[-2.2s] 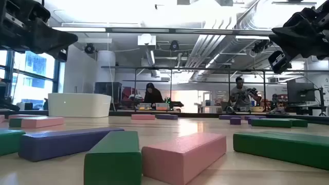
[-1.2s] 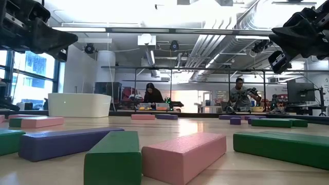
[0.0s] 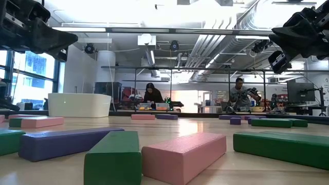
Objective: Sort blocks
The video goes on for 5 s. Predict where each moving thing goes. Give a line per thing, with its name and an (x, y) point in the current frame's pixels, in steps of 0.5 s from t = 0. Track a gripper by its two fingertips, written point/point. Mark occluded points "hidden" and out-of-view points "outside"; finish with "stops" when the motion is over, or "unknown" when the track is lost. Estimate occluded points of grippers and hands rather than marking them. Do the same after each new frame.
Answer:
green wooden block: (294, 123) (294, 123) (294, 123) (294, 123) (294, 123) (294, 123) (294, 123) (299, 123) (305, 122) (311, 121) (310, 118)
robot's right gripper: (269, 38)/(269, 38) (269, 38)/(269, 38) (269, 38)/(269, 38) outside (286, 58)/(286, 58) (291, 94)/(303, 94) (286, 107)/(302, 104) (295, 118)/(313, 115) (290, 115)/(307, 113) (307, 122)/(328, 120) (310, 126)/(313, 125)

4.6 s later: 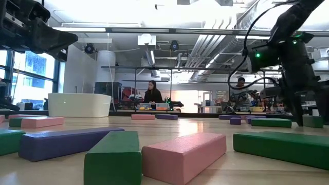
green wooden block: (312, 121) (310, 118) (324, 25) hidden hidden hidden hidden hidden hidden hidden hidden
robot's right gripper: (305, 127)/(327, 126) (309, 120)/(311, 119) outside outside outside (256, 82)/(268, 87) (263, 122)/(264, 120) (258, 117)/(259, 115) (268, 125)/(269, 122) (277, 128)/(277, 125) (287, 133)/(291, 131)

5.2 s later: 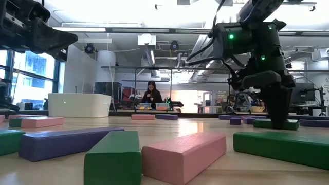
green wooden block: (276, 124) (299, 39) hidden hidden hidden hidden hidden hidden hidden hidden hidden
green wooden block: hidden (282, 122) (282, 122) (282, 122) (283, 122) (283, 121) (283, 121) (283, 121) (270, 99) (248, 34) hidden
robot's right gripper: (287, 127)/(288, 127) (319, 39)/(319, 39) outside outside (296, 76)/(319, 75) (269, 120)/(289, 120) (273, 111)/(292, 109) (279, 125)/(299, 125) (261, 100)/(263, 100) (274, 29)/(274, 29) outside

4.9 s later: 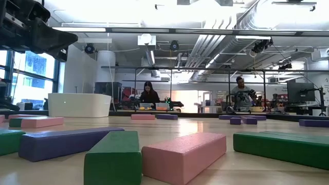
green wooden block: hidden hidden hidden hidden hidden hidden hidden hidden (230, 60) (299, 14) hidden
robot's right gripper: outside outside outside (194, 37)/(205, 53) (210, 94)/(222, 96) (221, 115)/(233, 114) (224, 118)/(233, 118) (217, 103)/(217, 103) (225, 64)/(225, 64) outside outside

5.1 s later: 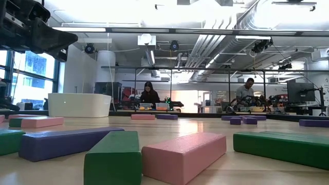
green wooden block: hidden hidden hidden hidden hidden hidden hidden hidden (192, 118) (203, 120) (206, 122)
robot's right gripper: outside outside (196, 4)/(202, 26) (157, 70)/(165, 76) (160, 100)/(167, 102) (166, 107)/(172, 107) (169, 112)/(169, 112) (186, 113)/(186, 113) (202, 115)/(202, 115) (217, 115)/(217, 115) (213, 87)/(215, 88)

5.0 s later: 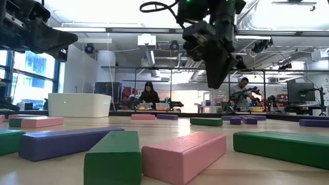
green wooden block: (206, 122) (207, 122) (209, 121) (240, 70) hidden hidden hidden hidden hidden hidden hidden
robot's right gripper: (213, 87)/(215, 88) (204, 107)/(218, 108) (205, 126)/(215, 127) (239, 75)/(239, 75) outside outside outside outside (320, 17)/(315, 50) (306, 81)/(312, 90) (304, 122)/(304, 122)

